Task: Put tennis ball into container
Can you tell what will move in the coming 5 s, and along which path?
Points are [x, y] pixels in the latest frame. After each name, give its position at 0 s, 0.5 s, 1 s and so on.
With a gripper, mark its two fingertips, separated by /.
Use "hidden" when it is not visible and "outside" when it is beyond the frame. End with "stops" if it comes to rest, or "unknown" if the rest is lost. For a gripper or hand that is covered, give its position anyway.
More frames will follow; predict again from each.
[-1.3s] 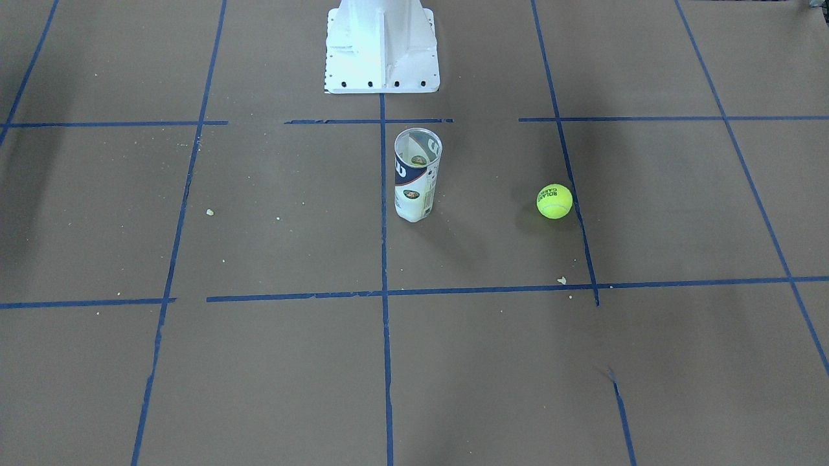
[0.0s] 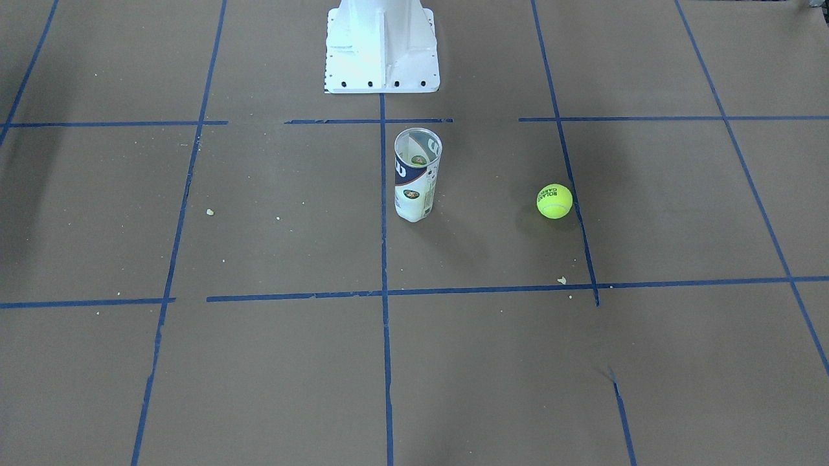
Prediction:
yellow tennis ball: [554, 201] [554, 201] [554, 201] [554, 201] [554, 201] [554, 201] [554, 201] [550, 184] [544, 163] [530, 147] [489, 144]
robot's left gripper: outside outside [765, 211]/[714, 206] [646, 194]/[601, 197] [599, 191]/[557, 197] [580, 197]/[539, 203] [575, 202]/[536, 208] [565, 204]/[538, 208] [558, 181]/[529, 183] [543, 147]/[510, 152] [488, 140]/[454, 150]

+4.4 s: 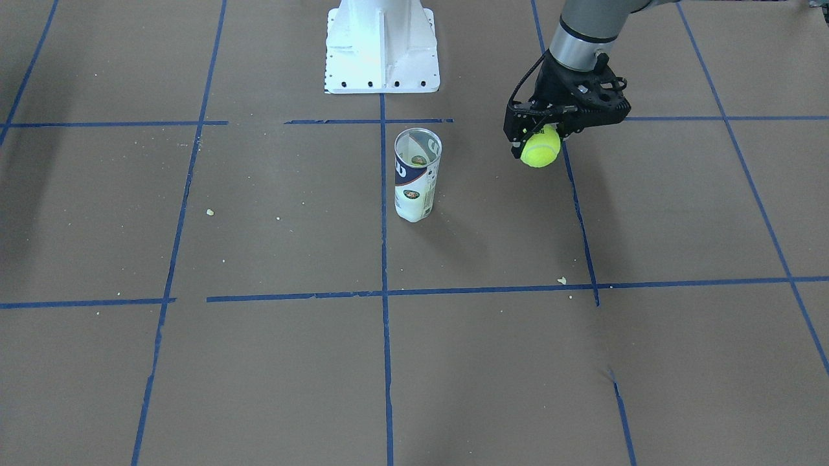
yellow tennis ball: [540, 148] [499, 144] [459, 141] [424, 141] [417, 157] stops
robot's left gripper: [550, 153]/[518, 157] [503, 139]/[470, 147] [452, 144]/[418, 155] [437, 138]/[404, 149] [444, 130]/[396, 146] [475, 122]/[424, 131] [585, 155]/[528, 156] [753, 187]/[691, 181] outside/[820, 179] outside outside

